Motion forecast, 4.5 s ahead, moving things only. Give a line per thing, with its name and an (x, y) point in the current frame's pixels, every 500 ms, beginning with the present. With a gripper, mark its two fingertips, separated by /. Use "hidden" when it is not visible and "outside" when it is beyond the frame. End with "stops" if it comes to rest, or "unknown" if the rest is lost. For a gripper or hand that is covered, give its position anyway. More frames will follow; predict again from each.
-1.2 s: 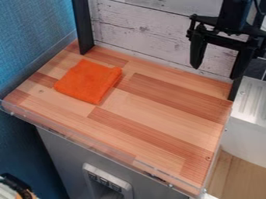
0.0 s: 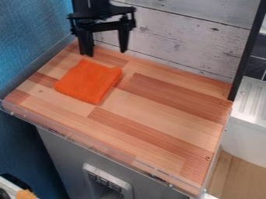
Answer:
orange folded cloth: (89, 81) (89, 81) (89, 81) (89, 81) (89, 81) (89, 81) (89, 81) (92, 82) (94, 82) (96, 83)
black robot gripper: (90, 56)/(123, 52) (66, 47)/(99, 41) (57, 40)/(90, 35) (59, 37)/(92, 33) (73, 41)/(97, 37) (92, 53)/(99, 52) (95, 70)/(101, 69) (97, 78)/(103, 78) (98, 87)/(104, 87) (99, 94)/(105, 94)

